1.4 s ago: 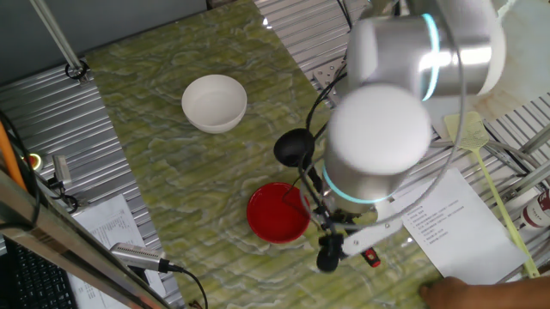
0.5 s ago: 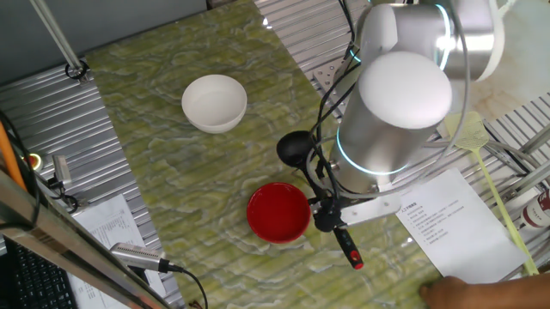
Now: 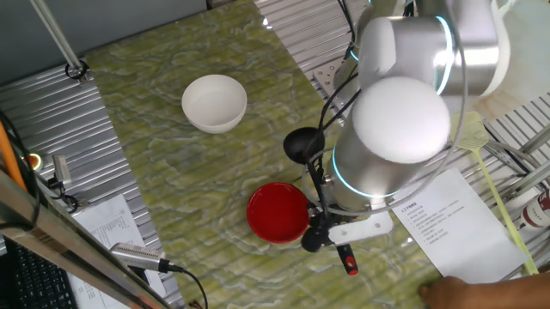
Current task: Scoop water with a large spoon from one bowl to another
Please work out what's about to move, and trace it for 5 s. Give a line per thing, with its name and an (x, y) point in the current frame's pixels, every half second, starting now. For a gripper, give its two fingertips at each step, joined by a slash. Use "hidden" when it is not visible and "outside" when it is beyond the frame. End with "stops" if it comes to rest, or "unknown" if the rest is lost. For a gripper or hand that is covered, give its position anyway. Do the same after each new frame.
black ladle with red-tipped handle: (321, 198) (311, 193) (301, 188) (288, 181) (273, 174) (273, 174) (260, 161) (246, 148) (235, 138) (220, 127) (211, 122)
gripper: (336, 217)/(328, 219) (336, 215)/(327, 216) (318, 212)/(308, 213) (294, 194)/(285, 195) (280, 190)/(271, 191) (280, 192)/(271, 192) (279, 191)/(270, 189) (257, 171)/(248, 169) (233, 156)/(224, 156) (226, 145)/(218, 147) (223, 138)/(216, 142)

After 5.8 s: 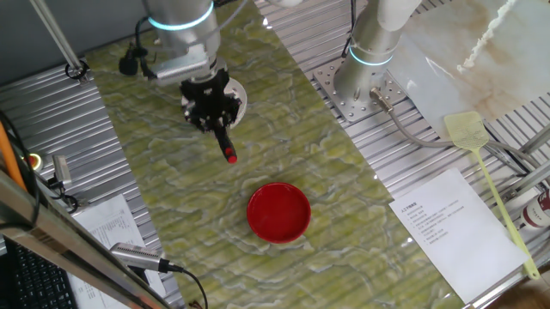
black ladle with red-tipped handle: (211, 112) (208, 101) (204, 104) (209, 109) (211, 111) (214, 110) stops
gripper: (224, 132)/(216, 135) (218, 117)/(210, 119) (217, 118)/(210, 121) (225, 125)/(218, 128) (226, 126)/(219, 129) (226, 124)/(218, 127) (232, 122)/(225, 125) stops

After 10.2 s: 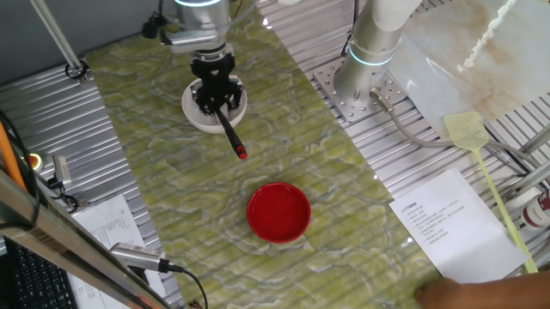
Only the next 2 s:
gripper: (229, 119)/(215, 122) (215, 119)/(215, 119) (204, 108)/(204, 108) (197, 84)/(197, 84) (197, 72)/(197, 72)

